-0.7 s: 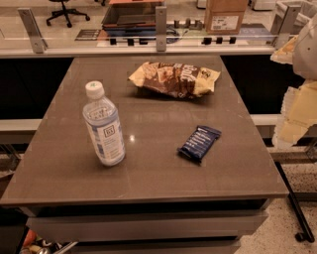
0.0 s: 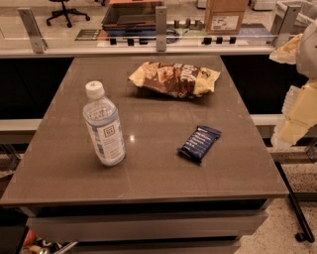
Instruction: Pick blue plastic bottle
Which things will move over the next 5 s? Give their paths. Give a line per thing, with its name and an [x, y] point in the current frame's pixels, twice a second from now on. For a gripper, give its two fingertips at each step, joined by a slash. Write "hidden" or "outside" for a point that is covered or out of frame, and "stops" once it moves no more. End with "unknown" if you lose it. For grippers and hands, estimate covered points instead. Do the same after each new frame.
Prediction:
robot gripper: [277, 146]/[271, 57] [274, 144]/[269, 59] [247, 141]/[250, 56] [210, 136]/[222, 51] [172, 131]/[195, 47] [129, 138]/[158, 59] [115, 139]/[145, 63] [111, 135]/[140, 65] [103, 142]/[132, 77] [93, 155]/[124, 89] [81, 158]/[111, 96]

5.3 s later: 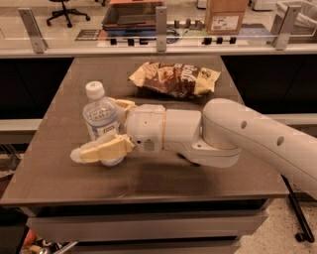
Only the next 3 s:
clear plastic water bottle: [105, 127] [97, 133] [96, 133] [95, 134] [94, 119] [94, 97] [94, 75]
robot gripper: [74, 156]/[102, 100] [72, 142]/[91, 110] [72, 137]/[89, 111] [71, 138]/[88, 112] [70, 124]/[87, 96] [69, 103]/[87, 73] [68, 82]/[88, 51]

